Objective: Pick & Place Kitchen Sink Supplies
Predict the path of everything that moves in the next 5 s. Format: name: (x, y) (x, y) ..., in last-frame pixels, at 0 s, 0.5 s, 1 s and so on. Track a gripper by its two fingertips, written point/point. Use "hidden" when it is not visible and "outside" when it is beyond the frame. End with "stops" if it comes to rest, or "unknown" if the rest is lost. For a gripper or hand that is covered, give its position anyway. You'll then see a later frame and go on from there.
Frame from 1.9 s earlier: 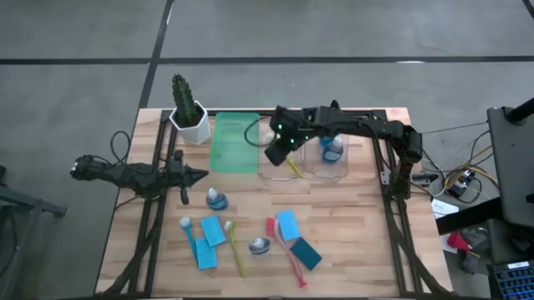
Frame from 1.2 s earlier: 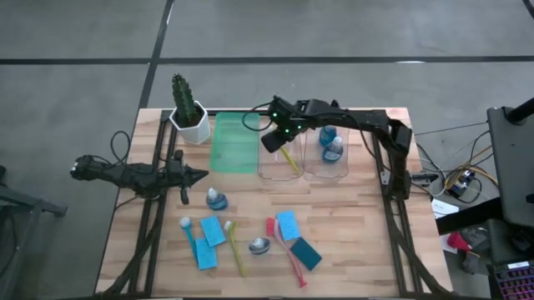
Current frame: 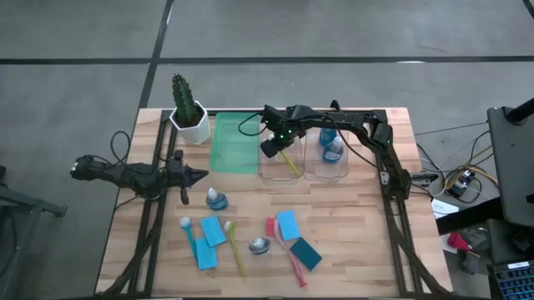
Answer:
robot's right gripper: (277, 149)/(278, 149) (275, 150)/(279, 148) (275, 152)/(278, 150) (275, 168)/(276, 165) (286, 203)/(287, 200) (287, 227)/(289, 223) (291, 242)/(294, 234) (291, 247)/(294, 240) (285, 254)/(288, 247) stops

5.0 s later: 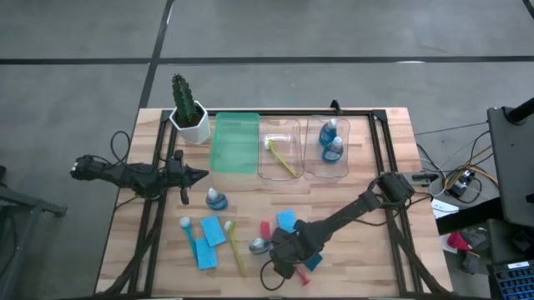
pink dish brush: (283, 249) (283, 250) (285, 244) (289, 223) (283, 185) (281, 163) (280, 152) (279, 141) (279, 144) (280, 148) (278, 149)
robot's right gripper: (286, 254)/(288, 250) (287, 251)/(287, 250) (288, 246)/(288, 244) (291, 224)/(292, 223) (288, 188)/(289, 186) (280, 153)/(281, 152) (282, 136)/(283, 135) (281, 145)/(282, 144) (282, 149)/(284, 148) (283, 152)/(284, 151) (280, 152)/(281, 151)

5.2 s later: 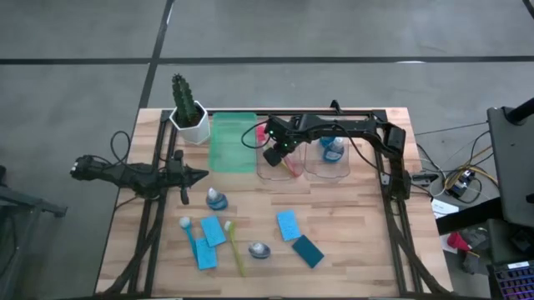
robot's right gripper: (278, 152)/(279, 152) (278, 155)/(280, 154) (277, 157)/(282, 153) (276, 152)/(280, 148) (269, 160)/(273, 154) (268, 185)/(269, 177) (267, 217)/(267, 209) (265, 238)/(265, 227) (260, 252)/(260, 236) (258, 258)/(259, 240) (257, 258)/(258, 243)

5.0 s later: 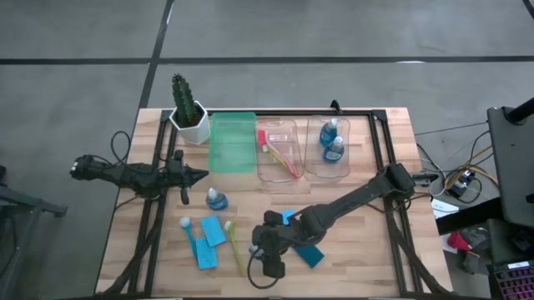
dish soap bottle: (259, 250) (259, 250) (263, 242) (267, 234) (283, 207) (305, 170) (319, 153) (318, 157) (317, 161) stops
robot's right gripper: (257, 258)/(258, 243) (257, 253)/(257, 243) (257, 252)/(257, 244) (263, 239)/(264, 231) (281, 209)/(283, 201) (306, 166)/(311, 159) (320, 148)/(326, 142) (320, 149)/(325, 144) (316, 155)/(321, 151) (315, 158)/(320, 154) (312, 157)/(318, 152)

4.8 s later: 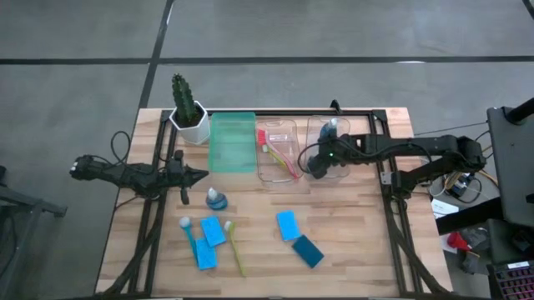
blue sponge with dark scouring pad: (308, 251) (308, 251) (308, 251) (308, 251) (308, 251) (308, 251) (308, 251) (308, 250) (306, 242) (297, 238) (285, 236)
light blue sponge: (288, 225) (288, 225) (288, 225) (288, 225) (288, 225) (288, 225) (288, 225) (288, 225) (288, 220) (285, 216) (284, 215)
robot's right gripper: (315, 159)/(320, 154) (307, 154)/(314, 148) (303, 181)/(307, 173) (310, 230)/(310, 220) (315, 264)/(314, 255) (318, 268)/(316, 261) (320, 267)/(318, 260) (319, 261)/(317, 255) (314, 252)/(314, 251) (307, 246)/(307, 246) (292, 248)/(292, 248)

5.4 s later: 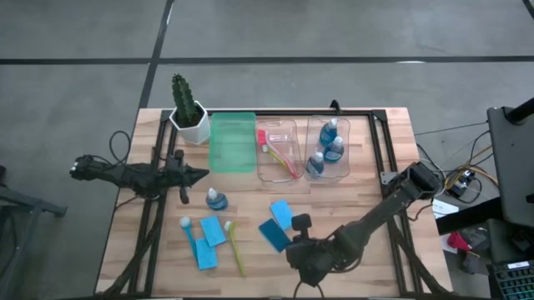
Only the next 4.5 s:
blue sponge with dark scouring pad: (275, 236) (270, 234) (249, 247) (239, 231) (230, 214) (228, 211) (225, 206) (226, 204) (227, 173) (224, 146)
robot's left gripper: (208, 172)/(208, 172) (202, 185)/(202, 186) (204, 188)/(201, 199) (212, 195)/(208, 206) (218, 196)/(214, 207) (217, 193)/(214, 203) (219, 194)/(215, 204) (217, 198)/(217, 199) (220, 174)/(220, 175) (210, 146)/(211, 147)
robot's right gripper: (286, 244)/(286, 244) (282, 243)/(282, 243) (264, 254)/(264, 254) (249, 234)/(249, 234) (244, 218)/(244, 217) (244, 220)/(244, 220) (242, 214)/(242, 214) (242, 214)/(242, 213) (258, 224)/(257, 215) (262, 242)/(260, 234)

